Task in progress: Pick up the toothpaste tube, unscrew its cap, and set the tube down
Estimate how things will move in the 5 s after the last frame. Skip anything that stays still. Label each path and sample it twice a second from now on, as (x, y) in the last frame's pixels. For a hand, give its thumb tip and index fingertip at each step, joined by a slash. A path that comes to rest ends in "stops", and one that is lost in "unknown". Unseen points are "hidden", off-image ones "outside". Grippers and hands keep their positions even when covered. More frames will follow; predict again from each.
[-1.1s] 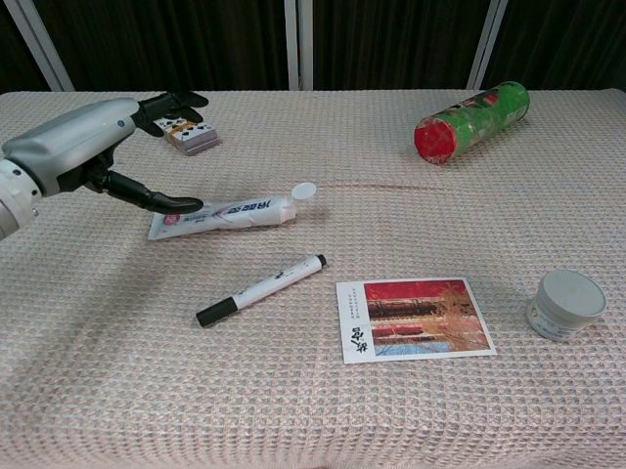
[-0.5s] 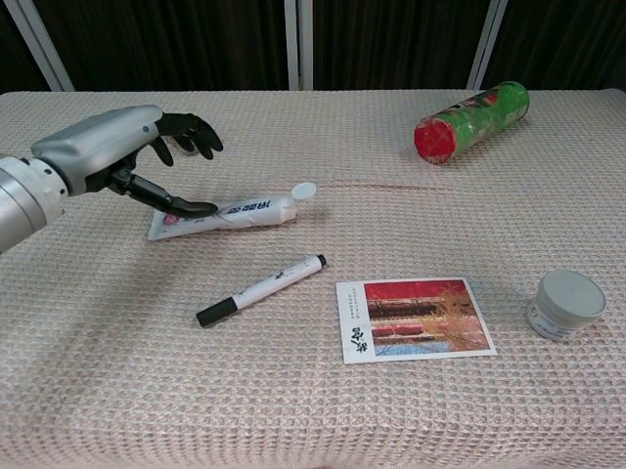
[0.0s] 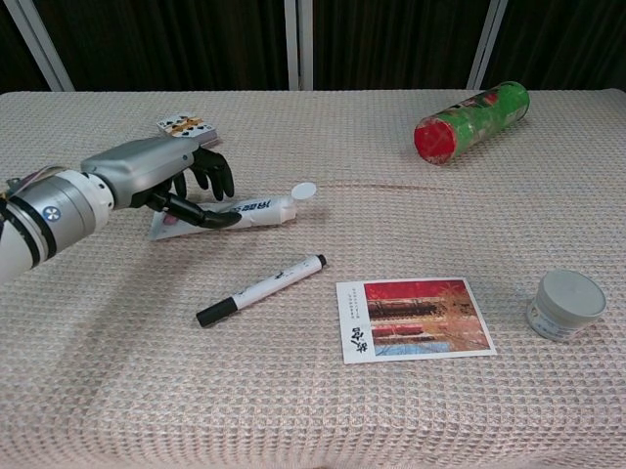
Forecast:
white toothpaste tube: (225, 215) (225, 215) (226, 217) (233, 210) (245, 191) (293, 154) (367, 127) (396, 107) (395, 92) (392, 76) (391, 71)
left robot hand: (241, 216)/(232, 195) (233, 225)/(223, 203) (221, 231)/(225, 204) (227, 223)/(230, 195) (242, 208)/(239, 179) (291, 175)/(286, 140) (364, 150)/(354, 113) (394, 132)/(379, 95) (394, 117)/(376, 80) (392, 102)/(371, 64) (397, 96)/(376, 58)

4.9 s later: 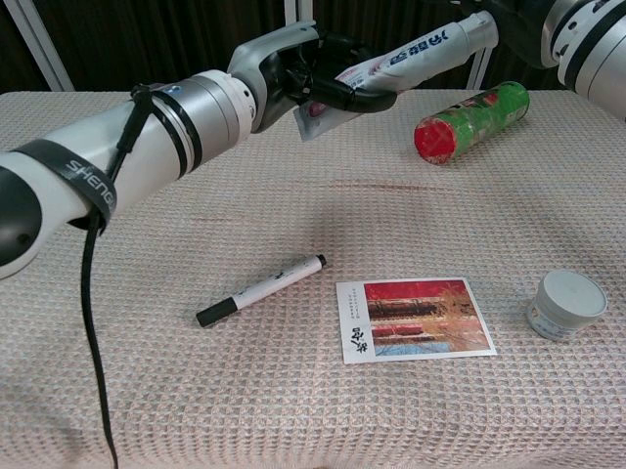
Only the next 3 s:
white toothpaste tube: (393, 73) (382, 64) (373, 73) (334, 84) (246, 101) (200, 194) (238, 179)
left robot hand: (396, 98)/(377, 60) (398, 89)/(373, 50) (402, 97)/(365, 56) (368, 107)/(330, 64) (277, 124)/(251, 76) (211, 216)/(222, 175) (121, 80)/(135, 49)
right robot hand: (452, 3)/(423, 2) (438, 3)/(411, 2) (426, 4)/(395, 9) (419, 4)/(387, 12) outside outside outside

